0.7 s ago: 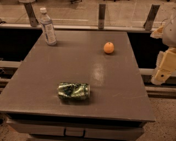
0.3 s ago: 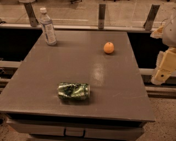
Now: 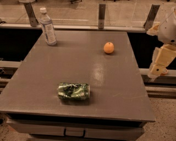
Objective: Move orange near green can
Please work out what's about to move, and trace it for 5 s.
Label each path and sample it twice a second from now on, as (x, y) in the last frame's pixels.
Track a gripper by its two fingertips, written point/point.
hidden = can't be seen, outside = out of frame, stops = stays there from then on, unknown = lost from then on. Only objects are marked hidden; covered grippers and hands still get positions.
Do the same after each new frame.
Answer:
orange: (109, 48) (109, 48) (109, 48) (109, 48) (109, 48) (108, 48) (107, 48) (105, 48) (100, 52) (94, 55) (87, 60)
robot gripper: (151, 76)/(148, 33) (139, 66)/(139, 30) (125, 61)/(128, 31) (113, 59)/(118, 35) (106, 58)/(111, 39) (105, 53)/(107, 43) (103, 50)/(104, 42) (100, 50)/(102, 42) (96, 54)/(97, 46) (90, 58)/(91, 50) (83, 63)/(83, 54)

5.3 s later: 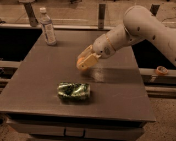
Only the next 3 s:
orange: (83, 64) (82, 69) (80, 74) (80, 77) stops
robot gripper: (79, 67)/(79, 58) (77, 72)/(77, 63) (75, 76)/(76, 68) (77, 81)/(78, 65) (78, 83)/(81, 61) (89, 68)/(95, 42) (108, 45)/(117, 7)

